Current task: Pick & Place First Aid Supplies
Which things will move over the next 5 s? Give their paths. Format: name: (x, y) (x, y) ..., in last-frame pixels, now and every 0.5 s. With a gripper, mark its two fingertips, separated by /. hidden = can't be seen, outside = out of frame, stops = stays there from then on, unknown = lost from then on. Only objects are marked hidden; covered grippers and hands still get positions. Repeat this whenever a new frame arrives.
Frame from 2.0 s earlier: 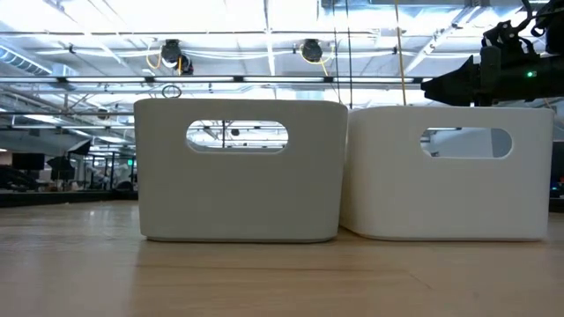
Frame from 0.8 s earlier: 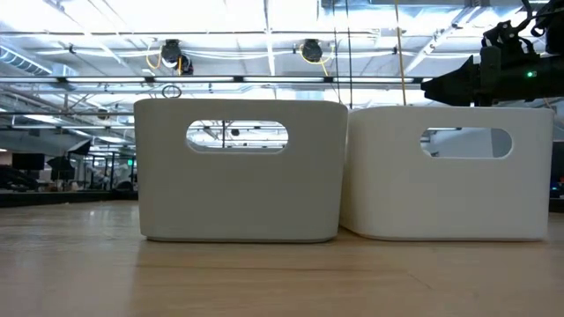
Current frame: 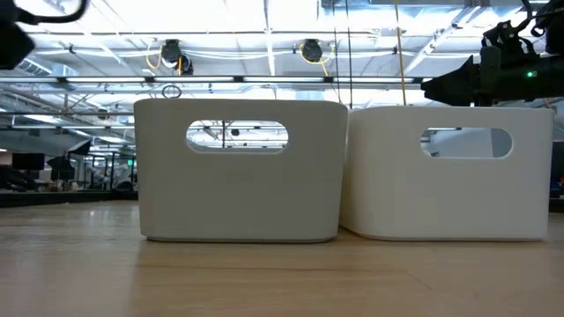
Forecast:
long white packet: hidden hidden (127, 89) (230, 109) (245, 140) (256, 160) hidden hidden hidden hidden hidden
robot's left gripper: outside outside (129, 101)/(129, 101) (220, 97)/(220, 97) (223, 156)/(223, 156) (247, 168)/(254, 165) (245, 151)/(266, 130) (233, 106)/(253, 78) (123, 82)/(124, 41) outside outside

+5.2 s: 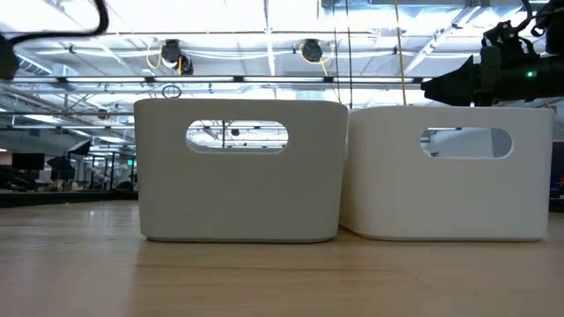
square white packet: hidden hidden hidden hidden (46, 38) (192, 60) (238, 95) hidden hidden hidden hidden
robot's left gripper: outside outside outside outside (23, 61)/(23, 61) (189, 71)/(190, 71) (220, 126)/(220, 126) (245, 171)/(248, 171) (236, 173)/(260, 166) (207, 116)/(246, 101) (97, 109)/(140, 106)

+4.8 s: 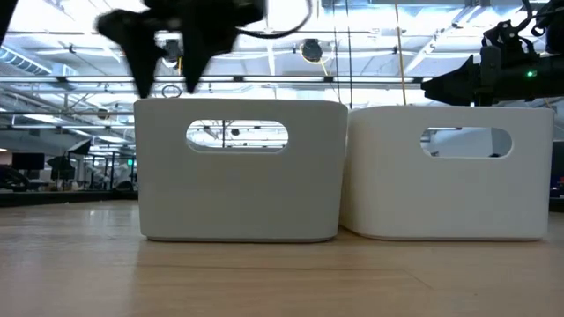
small off-white packet: hidden hidden hidden hidden hidden hidden hidden hidden hidden (152, 81) (241, 92)
robot's left gripper: (140, 102)/(181, 95) (38, 105)/(88, 107) outside outside outside outside outside outside outside (164, 93)/(164, 93) (244, 101)/(244, 101)

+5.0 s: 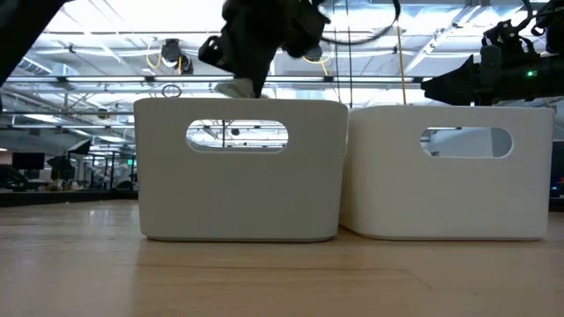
robot's left gripper: (244, 101)/(244, 101) (246, 163)/(247, 163) (260, 170)/(278, 167) (240, 146)/(284, 136) (203, 111)/(249, 106) (118, 88)/(178, 90) outside outside outside outside outside

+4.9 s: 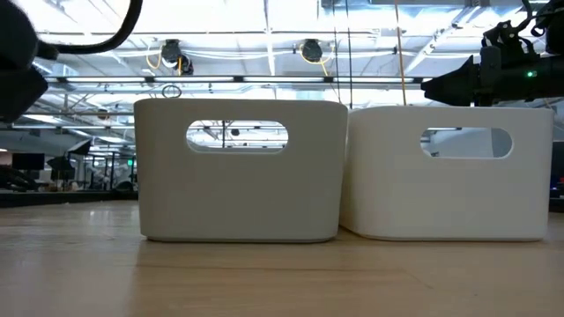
white gauze packet: hidden hidden (65, 44) (193, 72) (226, 117) (240, 151) hidden hidden hidden hidden hidden
robot's left gripper: outside outside (42, 36)/(42, 36) (190, 74)/(191, 74) (223, 110)/(224, 110) (224, 160)/(228, 160) (228, 161)/(256, 155) (218, 125)/(234, 101) (159, 108)/(143, 87) outside outside

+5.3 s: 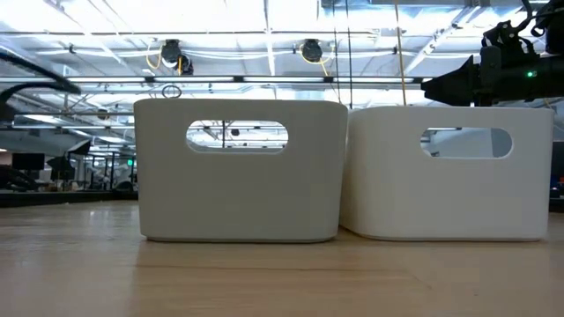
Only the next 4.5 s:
long grey-white wrapper: hidden hidden hidden hidden hidden (121, 58) (222, 83) (237, 145) hidden hidden
robot's left gripper: outside outside outside outside outside (156, 76)/(156, 76) (234, 95)/(234, 95) (254, 159)/(254, 159) (247, 161)/(255, 156) (229, 114)/(220, 92)

